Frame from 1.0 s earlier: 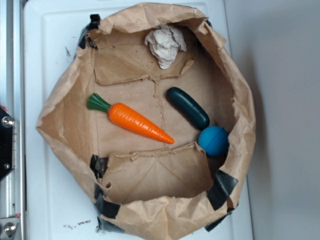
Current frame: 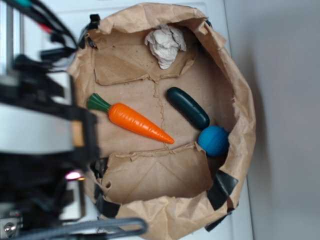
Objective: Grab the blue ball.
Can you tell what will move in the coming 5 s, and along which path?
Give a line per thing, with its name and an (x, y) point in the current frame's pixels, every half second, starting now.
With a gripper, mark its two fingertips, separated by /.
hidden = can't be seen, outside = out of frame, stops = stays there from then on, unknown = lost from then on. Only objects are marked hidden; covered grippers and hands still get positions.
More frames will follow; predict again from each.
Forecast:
black robot gripper: (67, 92)/(73, 193) (139, 80)/(138, 178) (145, 80)/(142, 178) (150, 73)/(151, 169) (178, 62)/(179, 152) (205, 71)/(207, 157) (207, 73)/(210, 160) (201, 77)/(201, 165) (203, 82)/(204, 166) (207, 89)/(208, 167) (207, 103)/(207, 173)

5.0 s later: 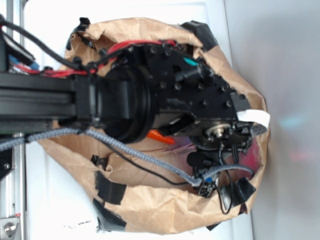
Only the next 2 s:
blue ball: hidden hidden (222, 140) (212, 138) (202, 137)
black robot gripper: (207, 103)/(207, 173) (215, 114)/(214, 166) (222, 124)/(222, 156) (212, 122)/(212, 156) (202, 119)/(202, 155)

